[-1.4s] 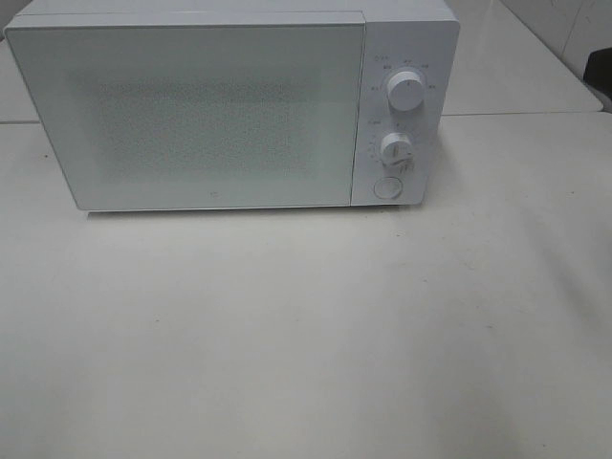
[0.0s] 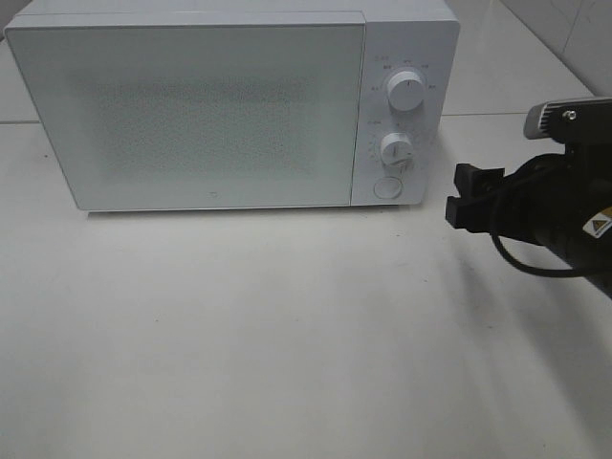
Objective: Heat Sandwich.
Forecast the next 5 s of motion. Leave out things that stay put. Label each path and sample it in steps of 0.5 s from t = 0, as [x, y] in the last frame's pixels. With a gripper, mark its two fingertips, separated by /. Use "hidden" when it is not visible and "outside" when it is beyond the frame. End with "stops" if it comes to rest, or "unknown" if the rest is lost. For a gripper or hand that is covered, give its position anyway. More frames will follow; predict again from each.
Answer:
black robot gripper: [455, 184]/[459, 172] [427, 191]/[432, 182] [399, 199]/[405, 192] [384, 199]/[390, 192] [397, 182]/[401, 186] [411, 188]/[413, 195] [405, 193]/[406, 199] [393, 196]/[394, 202] [385, 187]/[386, 193] stops

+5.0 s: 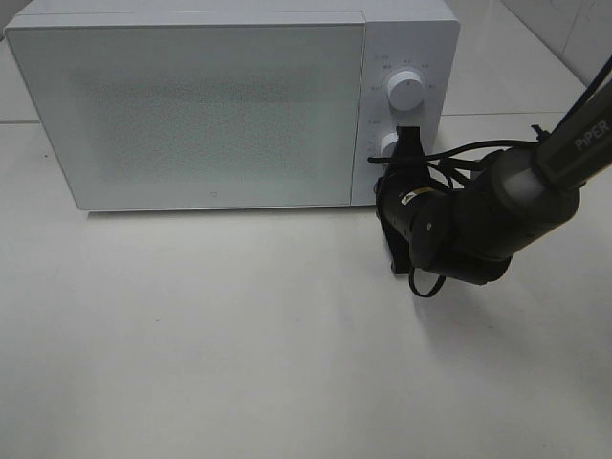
white microwave door: [196, 115] [186, 138] [176, 160] [142, 190] [94, 216] [84, 220] stops
black robot gripper: [382, 186]/[383, 191] [382, 184]/[383, 190] [381, 183]/[382, 189] [381, 182]/[382, 188] [381, 177]/[382, 183] [386, 177]/[387, 183] [378, 200]/[380, 206] [360, 236]/[364, 241] [366, 268]/[375, 274] [384, 281]/[395, 285] [396, 287]/[408, 289]

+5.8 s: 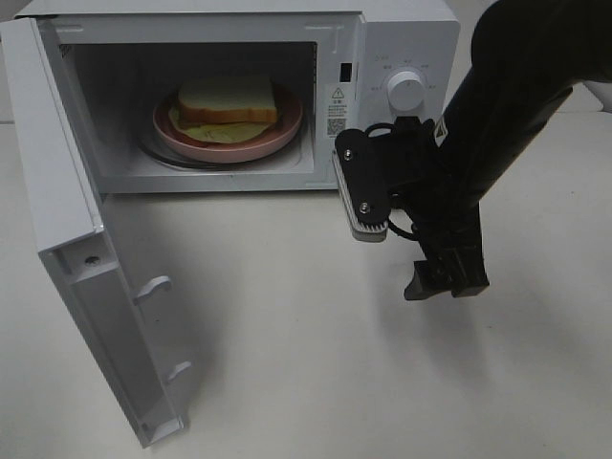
pink plate with sandwich: [228, 120] [228, 120] [228, 120] [228, 120] [228, 120] [229, 123] [233, 121] [234, 130] [228, 145] [234, 159] [263, 171]
black robot gripper: [405, 297]/[421, 296] [360, 237]/[377, 233] [310, 210]/[325, 206] [275, 198]/[290, 191] [252, 200]/[263, 189] [248, 167]/[251, 183] [246, 158]/[247, 175] [252, 161]/[251, 178] [266, 168]/[262, 185] [289, 178]/[284, 194] [323, 190]/[318, 206]

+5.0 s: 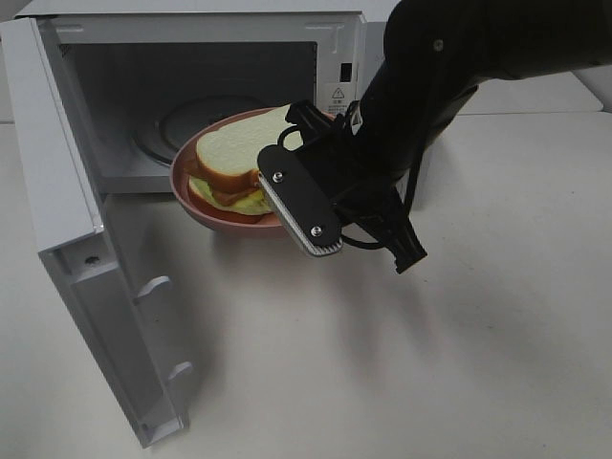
pink plate with sandwich: [263, 171] [299, 191] [345, 210] [389, 215] [432, 219] [486, 192] [545, 185] [588, 189] [610, 194] [609, 185] [610, 180]
black robot gripper: [323, 190]/[318, 206] [370, 211]/[363, 227] [426, 233]/[420, 251] [479, 242]/[472, 260] [531, 251]/[524, 270] [557, 229]/[554, 250] [583, 226]/[581, 245] [592, 223]/[588, 242] [593, 220]/[588, 237] [573, 210]/[569, 226] [575, 200]/[571, 215]

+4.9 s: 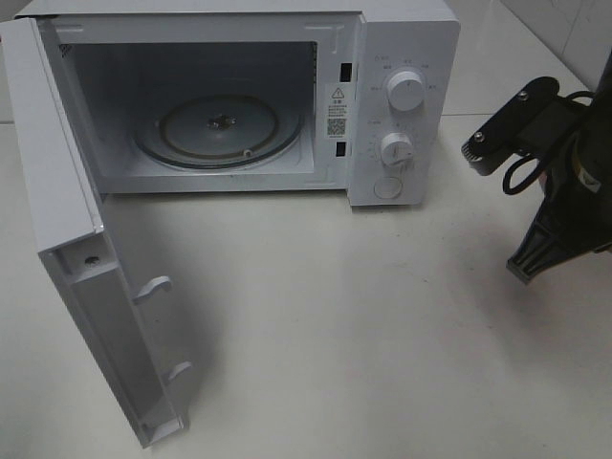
pink plate with sandwich: [610, 180] hidden hidden hidden [610, 256] [610, 267] [610, 273] stops
black robot gripper: [572, 201]/[567, 216] [590, 197]/[586, 213] [607, 194]/[604, 209] [602, 226]/[598, 241] [591, 262]/[585, 277] [577, 279]/[570, 295] [566, 288]/[557, 303] [558, 280]/[540, 302] [551, 259]/[519, 290] [553, 232]/[515, 262] [575, 210]/[547, 234]

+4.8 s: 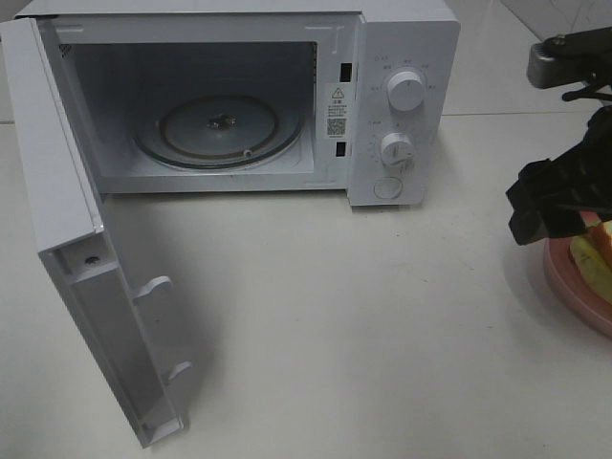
black robot gripper: [557, 216]/[520, 242] [602, 202]/[587, 222] outside outside outside outside outside outside outside outside outside

